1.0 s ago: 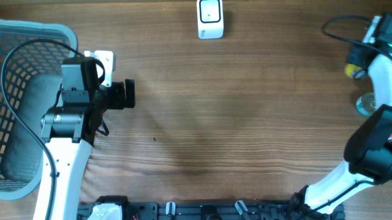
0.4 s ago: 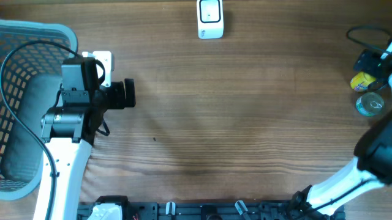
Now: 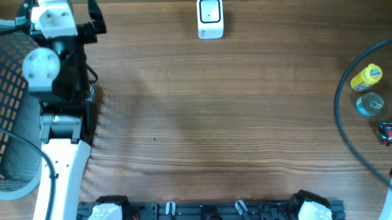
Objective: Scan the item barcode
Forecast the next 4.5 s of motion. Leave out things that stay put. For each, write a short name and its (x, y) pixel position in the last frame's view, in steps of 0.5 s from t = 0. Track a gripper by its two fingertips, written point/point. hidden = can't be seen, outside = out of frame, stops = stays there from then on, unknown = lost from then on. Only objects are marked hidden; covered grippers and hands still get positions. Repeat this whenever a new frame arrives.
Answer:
robot's left gripper: outside outside/(47, 78) (10, 138)/(83, 133) outside/(40, 209) (46, 125)/(106, 124) (89, 105)/(131, 111) (102, 113)/(137, 117) (107, 118)/(139, 121) stops
robot's right gripper: outside (388, 114)/outside outside (364, 157)/outside (282, 121)/(322, 105) (279, 116)/(311, 110) (280, 115)/(311, 110) (264, 121)/(293, 110) (272, 115)/(302, 110) (273, 115)/(303, 110)

